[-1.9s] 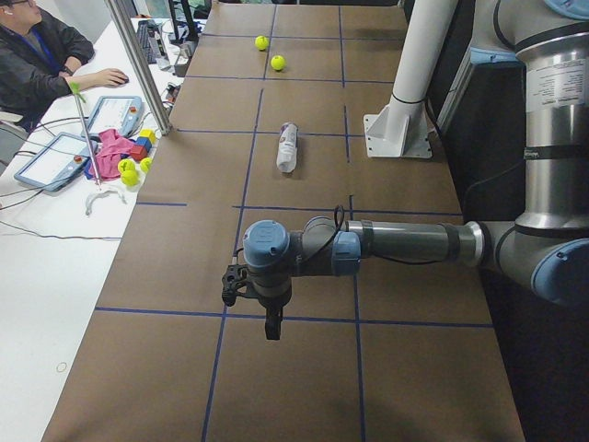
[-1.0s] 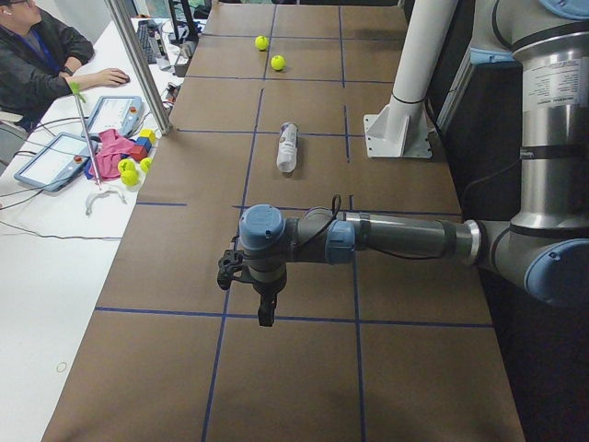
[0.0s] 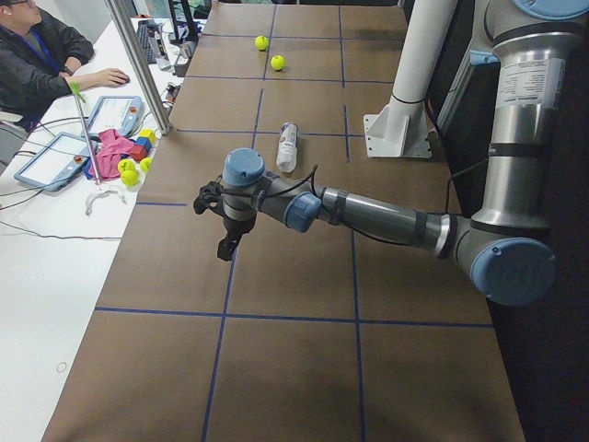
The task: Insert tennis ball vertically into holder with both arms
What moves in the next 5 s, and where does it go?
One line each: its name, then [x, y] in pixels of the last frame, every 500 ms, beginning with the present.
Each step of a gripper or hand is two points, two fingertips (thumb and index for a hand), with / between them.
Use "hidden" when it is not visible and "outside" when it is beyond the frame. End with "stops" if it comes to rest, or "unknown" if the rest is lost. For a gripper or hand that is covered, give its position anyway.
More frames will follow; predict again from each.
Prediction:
hand on the left: [117, 75]/[128, 76] [117, 75]/[128, 76] [117, 75]/[128, 76] [117, 75]/[128, 76] [117, 75]/[128, 76] [117, 75]/[128, 76] [117, 75]/[128, 76] [116, 74]/[128, 76] [115, 73]/[127, 74] [111, 67]/[122, 68] [103, 55]/[111, 56]
robot's left gripper: [228, 259]/[244, 234] [229, 183]/[251, 167] [259, 123]/[280, 113] [273, 104]/[295, 98] [272, 110]/[294, 108] [279, 119]/[300, 118] [279, 126]/[300, 125] [280, 129]/[300, 129] [277, 130]/[297, 130] [278, 133]/[298, 133] [280, 135]/[300, 134]

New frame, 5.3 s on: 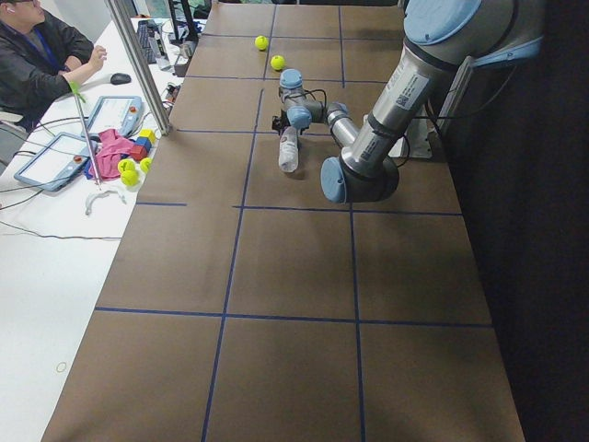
clear tennis ball can: [289, 147] [289, 147] [288, 147] [288, 147] [287, 147] [287, 146] [287, 135] [288, 118] [289, 101] [288, 91] [287, 89]
hand on the left: [98, 49]/[105, 50] [74, 36]/[81, 36] [50, 24]/[57, 22] [40, 20]/[46, 16] [38, 20]/[43, 14] [35, 19]/[40, 10] [32, 20]/[37, 10] [29, 22]/[35, 16] [26, 24]/[33, 21] [23, 27]/[30, 22] [21, 31]/[26, 18]
robot's left gripper: [280, 135]/[300, 135] [280, 136]/[299, 135] [279, 136]/[297, 136] [279, 136]/[296, 136] [279, 137]/[294, 137] [279, 136]/[294, 136] [280, 127]/[294, 127] [280, 106]/[294, 105] [276, 81]/[290, 79] [273, 63]/[287, 60] [274, 66]/[288, 62]

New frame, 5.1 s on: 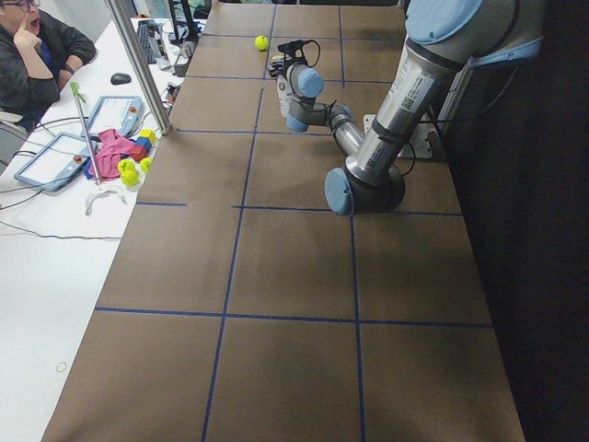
clear tennis ball can: [286, 88] [286, 97] [287, 102] [288, 107] [288, 106] [287, 103] [286, 105] [285, 107] stops
hand on the left: [20, 32]/[25, 18] [18, 33]/[24, 21] [17, 30]/[24, 23] [16, 27]/[25, 25] [17, 28]/[27, 28] [16, 32]/[27, 31] [8, 33]/[19, 32] stops
robot's left gripper: [273, 66]/[287, 63] [273, 75]/[287, 71] [275, 87]/[289, 81] [275, 88]/[289, 82] [274, 91]/[288, 84] [274, 85]/[288, 79] [273, 87]/[287, 81] [272, 91]/[286, 85] [271, 94]/[286, 88] stops

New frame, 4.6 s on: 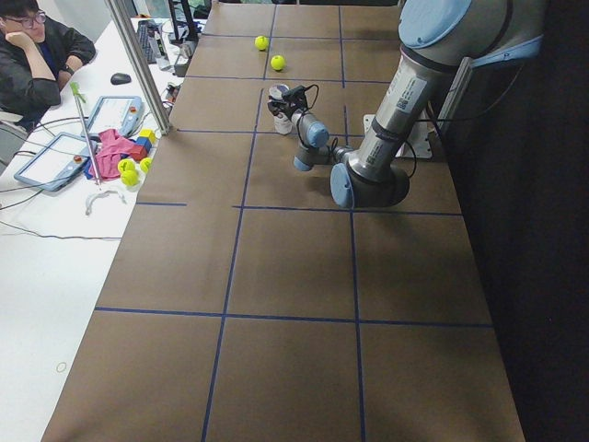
robot's right gripper: outside outside outside outside outside outside outside outside [287, 6]/outside [279, 36]/[276, 27] [280, 52]/[277, 43]

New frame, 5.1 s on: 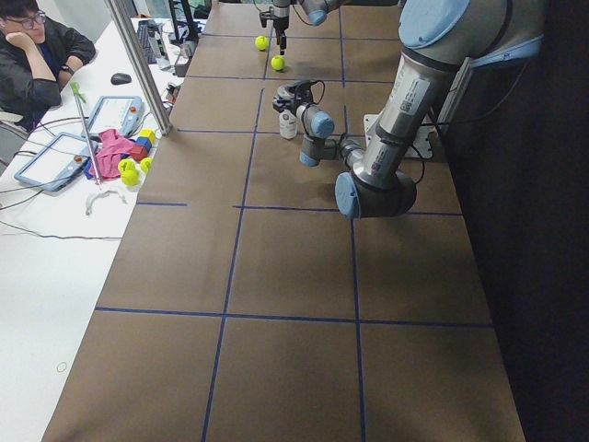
yellow tennis ball: [278, 63] [278, 63] [278, 63] [278, 61] [278, 56] [279, 50] [282, 52] [285, 59] [284, 65] [284, 72] [285, 88]
hand on the right: [58, 74]/[56, 85] [58, 71]/[55, 80] [59, 68]/[54, 75] [59, 66]/[54, 73] [58, 69]/[55, 78] [58, 72]/[56, 83] stops
robot's right gripper: [281, 55]/[277, 45] [281, 62]/[277, 52] [278, 67]/[274, 57] [279, 70]/[276, 61] [274, 64]/[272, 57] [275, 54]/[274, 47] [281, 60]/[283, 54] [283, 64]/[286, 57] [279, 73]/[282, 66] [281, 81]/[284, 73] [282, 83]/[285, 74]

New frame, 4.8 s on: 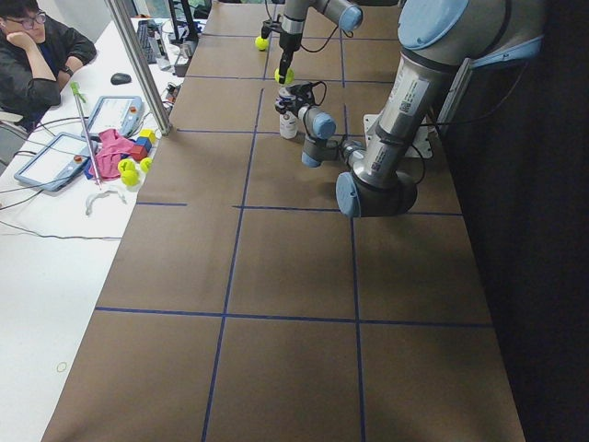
yellow tennis ball: [283, 75] [287, 102] [290, 128] stops
robot's right gripper: [282, 82]/[285, 74] [283, 84]/[287, 73] [285, 85]/[289, 73] [282, 81]/[285, 69] [271, 63]/[271, 51] [264, 45]/[261, 32] [261, 25]/[256, 14] [253, 28]/[247, 19] [256, 35]/[249, 27] [262, 43]/[255, 35] [266, 47]/[259, 38]

